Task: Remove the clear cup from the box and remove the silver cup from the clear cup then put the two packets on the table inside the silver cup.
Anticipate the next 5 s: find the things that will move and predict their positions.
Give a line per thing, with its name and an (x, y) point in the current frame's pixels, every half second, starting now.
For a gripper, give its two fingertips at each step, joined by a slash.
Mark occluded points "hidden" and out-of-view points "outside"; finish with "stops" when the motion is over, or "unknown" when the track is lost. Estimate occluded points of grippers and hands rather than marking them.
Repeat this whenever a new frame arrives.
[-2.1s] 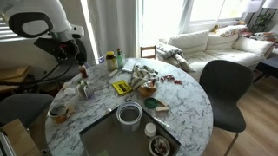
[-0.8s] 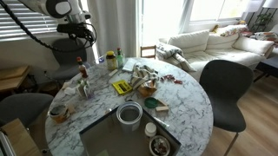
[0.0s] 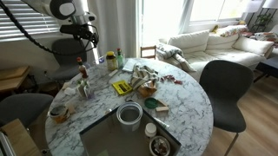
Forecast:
clear plastic cup: (129, 117) (129, 117) (129, 117) (129, 117) (129, 117) (129, 117) (131, 117) (133, 119) (134, 118) (133, 102) (125, 84)
silver cup: (129, 116) (129, 116) (129, 116) (129, 116) (129, 116) (129, 116) (130, 117) (132, 118) (133, 118) (133, 103) (126, 86)
gripper: (96, 48)/(84, 46) (122, 65)/(111, 60) (125, 103)/(117, 92) (122, 110)/(115, 98) (131, 128)/(125, 112) (137, 131)/(130, 114) (137, 129)/(134, 122) (137, 124)/(137, 123) (138, 117)/(137, 116) (136, 91)/(135, 90) (124, 66)/(123, 67)

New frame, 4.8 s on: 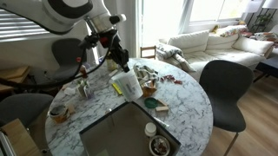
clear plastic cup: (128, 85) (122, 83) (122, 85) (123, 83) (122, 79) (127, 76) (132, 72) (131, 75) (132, 74) (132, 81) (129, 90)
silver cup: (129, 87) (122, 85) (122, 86) (123, 85) (122, 81) (126, 77) (130, 73) (128, 76) (129, 75) (128, 82) (125, 90)
gripper: (128, 72)/(127, 71) (120, 69)/(120, 69) (121, 73)/(120, 73) (120, 70)/(120, 70) (116, 66)/(116, 67) (120, 65)/(119, 66) (121, 62)/(121, 62) (122, 65)/(122, 65) (122, 63)/(123, 64) (124, 70)/(124, 70) (125, 79)/(125, 79)

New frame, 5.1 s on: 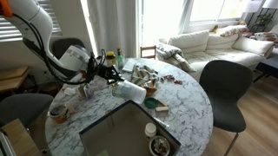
clear plastic cup: (129, 91) (128, 95) (126, 98) (126, 98) (126, 98) (126, 98) (126, 98) (127, 98) (128, 96) stops
silver cup: (125, 91) (124, 94) (122, 97) (122, 97) (122, 97) (122, 97) (122, 97) (122, 96) (120, 90) (118, 83) (111, 87)
gripper: (125, 79)/(124, 80) (123, 83)/(123, 84) (123, 85)/(122, 88) (122, 76)/(118, 84) (118, 74)/(111, 83) (118, 79)/(110, 86) (119, 85)/(115, 89) (117, 88)/(117, 88) (117, 82)/(117, 82) (117, 72)/(116, 73) (112, 76)/(111, 76)

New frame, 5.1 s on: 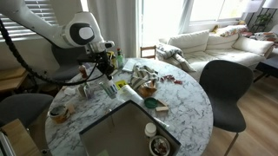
purple and white packet: (88, 91) (88, 91) (88, 91) (88, 91) (88, 91) (88, 91) (88, 91) (88, 91) (89, 88) (92, 81) (94, 74)
gripper: (111, 79)/(110, 79) (109, 80)/(108, 80) (109, 79)/(108, 78) (110, 81)/(109, 80) (111, 79)/(106, 75) (100, 75)/(88, 70) (98, 76)/(85, 72) (95, 79)/(82, 76) (91, 84)/(82, 82) (88, 83)/(86, 82) (88, 67)/(85, 67)

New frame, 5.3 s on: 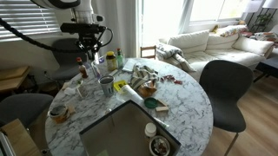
purple and white packet: (96, 70) (103, 73) (107, 77) (107, 79) (107, 82) stops
green and white packet: (81, 89) (81, 89) (81, 89) (81, 89) (81, 89) (81, 89) (81, 89) (82, 90) (80, 85) (89, 76) (101, 68)
gripper: (94, 60)/(91, 60) (104, 63)/(101, 63) (107, 67)/(104, 67) (109, 68)/(103, 68) (100, 63)/(86, 61) (88, 74)/(73, 72) (85, 81)/(71, 79) (83, 83)/(77, 82) (82, 77)/(82, 77) (88, 60)/(88, 60) (101, 57)/(101, 57)

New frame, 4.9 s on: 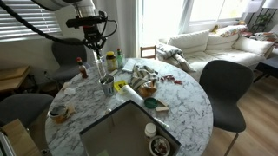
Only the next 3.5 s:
green and white packet: (100, 67) (107, 72) (109, 74) (107, 75) (106, 78) (106, 81) stops
gripper: (100, 56)/(100, 56) (108, 61)/(107, 61) (108, 64)/(108, 64) (106, 64)/(105, 64) (106, 68)/(106, 68) (107, 73)/(107, 73) (107, 75)/(107, 75) (111, 71)/(104, 71)

